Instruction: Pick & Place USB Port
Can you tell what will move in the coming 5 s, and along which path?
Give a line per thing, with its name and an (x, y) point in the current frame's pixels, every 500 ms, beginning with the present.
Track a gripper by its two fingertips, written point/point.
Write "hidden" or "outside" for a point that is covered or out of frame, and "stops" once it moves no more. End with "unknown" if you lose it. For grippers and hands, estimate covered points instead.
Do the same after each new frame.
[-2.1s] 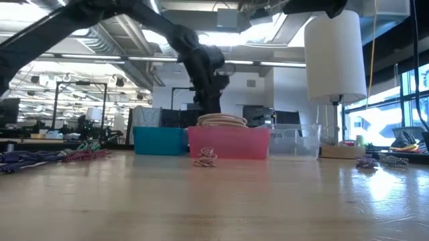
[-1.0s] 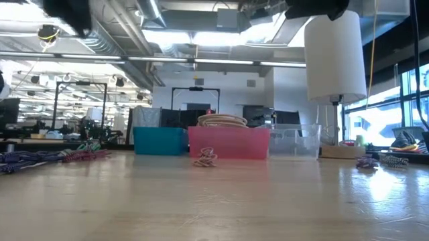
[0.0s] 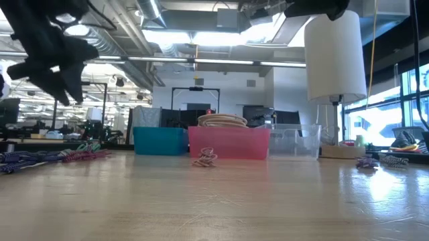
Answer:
green braided cable: (80, 149) (80, 149) (80, 148) (79, 148) (106, 140) (133, 132) (160, 125) hidden hidden hidden hidden
robot's left gripper: (67, 105)/(79, 103) (77, 125)/(89, 123) (75, 155)/(88, 152) (88, 150)/(89, 150) (144, 62)/(144, 62) (167, 82)/(168, 82) (165, 128)/(165, 128) (168, 135)/(171, 135) (164, 124)/(170, 121) (123, 87)/(128, 84) (43, 120)/(51, 114)

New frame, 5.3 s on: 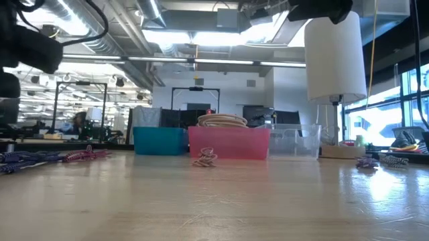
red cable bundle: hidden hidden hidden hidden hidden (58, 85) (125, 82) (163, 78) (169, 102) (163, 122) hidden
purple braided cable: (25, 161) (25, 161) (25, 161) (30, 162) (35, 163) (39, 163) stops
robot's left gripper: outside outside outside outside outside (93, 77)/(91, 77) (169, 78)/(169, 78) (166, 78)/(167, 77) (171, 103)/(173, 103) (162, 125)/(164, 125) (164, 141)/(166, 140)
robot's right gripper: (290, 3)/(289, 18) outside/(287, 14) outside/(286, 13) stops

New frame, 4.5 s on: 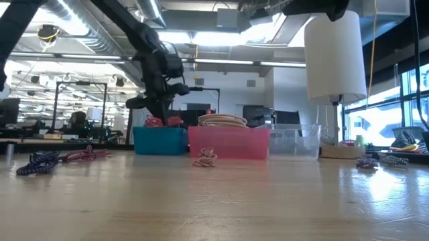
light pink braided cable: (206, 158) (206, 158) (206, 158) (206, 158) (206, 158) (206, 158) (206, 158) (203, 125) (199, 85) (176, 77) (171, 90)
robot's left gripper: (162, 125)/(164, 125) (164, 141)/(166, 140) (166, 150)/(169, 148) (168, 134)/(177, 130) (148, 101)/(157, 98) (176, 124)/(188, 116) (191, 157)/(203, 149) (210, 164)/(216, 159) (224, 90)/(224, 89) (176, 73)/(176, 73) (177, 94)/(177, 94)

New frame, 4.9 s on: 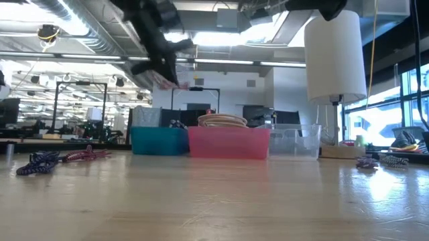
light pink braided cable: (172, 84) (168, 114) (162, 123) hidden hidden hidden hidden hidden hidden hidden hidden
teal plastic bin: (159, 141) (159, 141) (159, 141) (162, 141) (170, 141) stops
robot's left gripper: (175, 85)/(175, 85) (167, 113)/(167, 113) (161, 122)/(161, 122) (162, 146)/(162, 146) (168, 143)/(172, 143) (170, 117)/(176, 116) (131, 73)/(135, 73) (65, 96)/(67, 98) (31, 111)/(37, 110) (46, 109)/(56, 103) (15, 147)/(47, 138)
robot's right gripper: outside/(287, 7) outside/(287, 7) outside/(288, 8) outside/(288, 8) outside/(290, 11) outside/(291, 13) outside/(292, 15) outside/(293, 16) (301, 1)/(294, 18) stops

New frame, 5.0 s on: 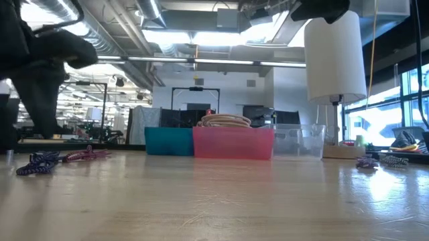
purple braided cable: (39, 163) (35, 161) (31, 159) (48, 137) (99, 85) (149, 34) hidden hidden hidden hidden hidden
magenta braided cable: (86, 155) (89, 155) (93, 155) stops
robot's left gripper: (15, 147)/(47, 138) (23, 168)/(59, 163) (28, 170)/(46, 168) outside (103, 73)/(104, 72) (156, 25)/(157, 24) outside outside outside outside outside
robot's right gripper: (302, 2)/(293, 18) (309, 11)/(299, 25) (309, 11)/(299, 25) (311, 15)/(300, 28) (301, 3)/(293, 19) outside outside outside outside outside outside

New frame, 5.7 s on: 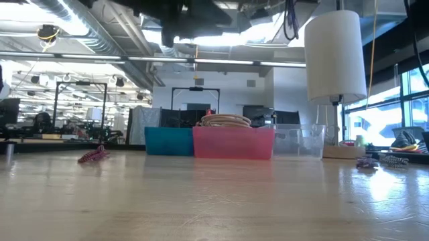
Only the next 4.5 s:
purple braided cable: (290, 12) (289, 50) (286, 86) (283, 109) (280, 130) (278, 139) (277, 148) stops
robot's left gripper: (223, 30)/(230, 20) (220, 33)/(227, 20) (221, 31)/(228, 17) (221, 29)/(227, 15) (222, 28)/(228, 13) (222, 27)/(227, 12) (222, 26)/(227, 10) (221, 27)/(227, 12) (204, 48)/(208, 38) (118, 87)/(111, 85)
robot's right gripper: outside (273, 46)/(274, 46) (272, 82)/(273, 82) (269, 114)/(270, 114) (267, 128)/(268, 128) (267, 133)/(269, 133) (265, 133)/(271, 133) (264, 127)/(272, 127) (258, 102)/(265, 102) (268, 64)/(273, 64)

